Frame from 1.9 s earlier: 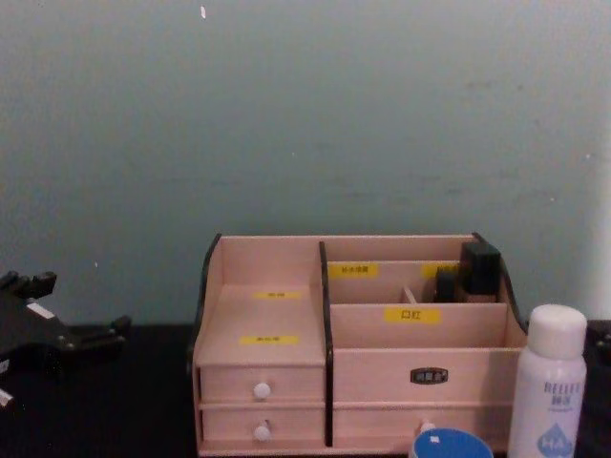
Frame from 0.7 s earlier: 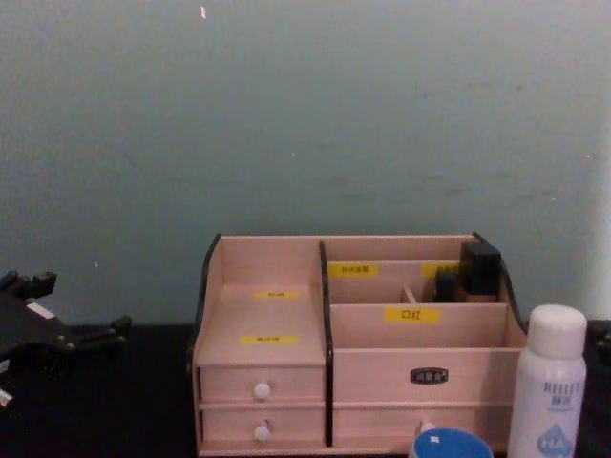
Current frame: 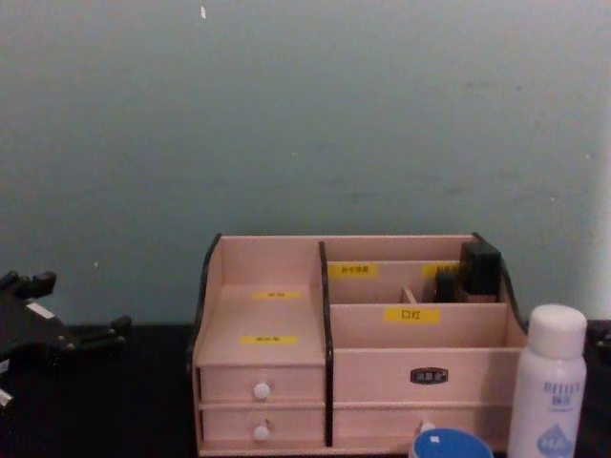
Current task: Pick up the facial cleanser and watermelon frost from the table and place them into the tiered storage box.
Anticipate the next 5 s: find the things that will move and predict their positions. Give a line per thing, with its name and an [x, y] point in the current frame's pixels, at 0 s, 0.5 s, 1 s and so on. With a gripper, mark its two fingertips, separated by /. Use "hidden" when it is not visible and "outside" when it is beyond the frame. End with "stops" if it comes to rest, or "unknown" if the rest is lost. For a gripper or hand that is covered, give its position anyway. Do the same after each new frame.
white spray bottle: [549, 406] [549, 406] [549, 406] [549, 406] [549, 406] [549, 406] [549, 406] [547, 406] [545, 404] [552, 369] [547, 272]
robot's right gripper: [592, 330]/outside [592, 330]/outside outside outside [565, 436]/outside [520, 408]/[586, 376] [497, 395]/[565, 364] [502, 393]/[562, 366] [512, 388]/[552, 370] [526, 356]/[565, 338] [521, 235]/[559, 223]

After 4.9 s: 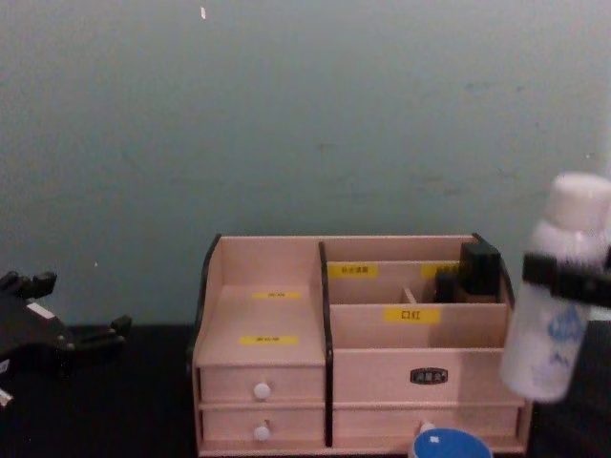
white spray bottle: [559, 287] [499, 210] [446, 206] [399, 203] [384, 208] [381, 216] [382, 234] [382, 249] [381, 260] [380, 271] [378, 276]
robot's right gripper: [529, 260]/[567, 246] [467, 186]/[504, 176] [407, 176]/[442, 167] [369, 187]/[403, 178] [355, 190]/[389, 181] [353, 199]/[387, 190] [353, 216]/[388, 207] [354, 239]/[388, 230] [354, 253]/[388, 243] [347, 254]/[395, 239] [342, 254]/[400, 237]

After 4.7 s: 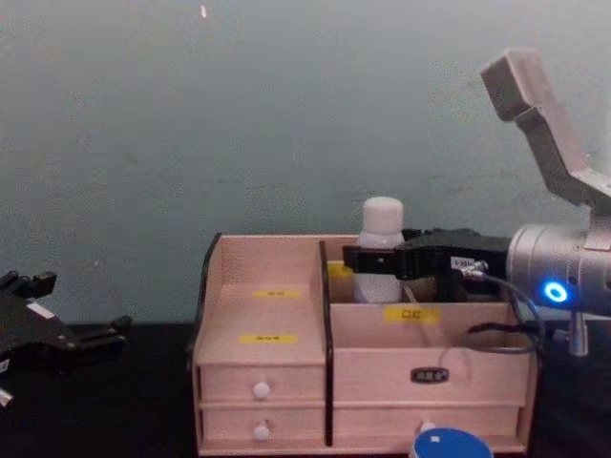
robot's right gripper: [343, 255]/[399, 238] [344, 247]/[402, 230] [379, 263]/[435, 238] [430, 350]/[478, 307] [465, 437]/[501, 375] outside/[506, 428] outside/[494, 435] outside/[471, 433] outside/[469, 431] outside/[463, 437] outside/[462, 436]

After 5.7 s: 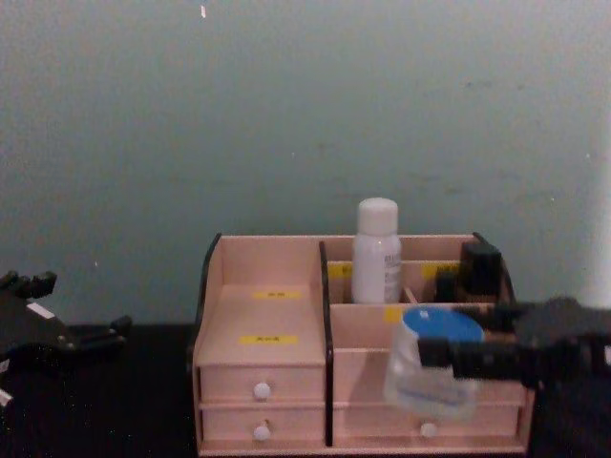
frosted jar with blue lid: [434, 363] [373, 303] [306, 253] [282, 268] [267, 283] [266, 294] stops
robot's right gripper: [422, 349]/[451, 319] [359, 261]/[392, 240] [288, 234]/[323, 217] [248, 242]/[285, 227] [244, 267]/[281, 251] [243, 283]/[280, 265] [240, 284]/[284, 263] [237, 286]/[288, 261] [238, 226]/[292, 206] [301, 149]/[356, 136] [446, 166]/[508, 155]

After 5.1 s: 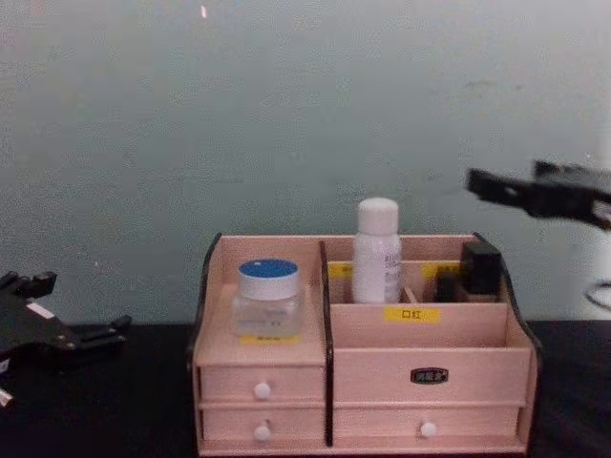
robot's right gripper: [472, 180]/[537, 170] [552, 259]/outside [558, 327]/outside stops

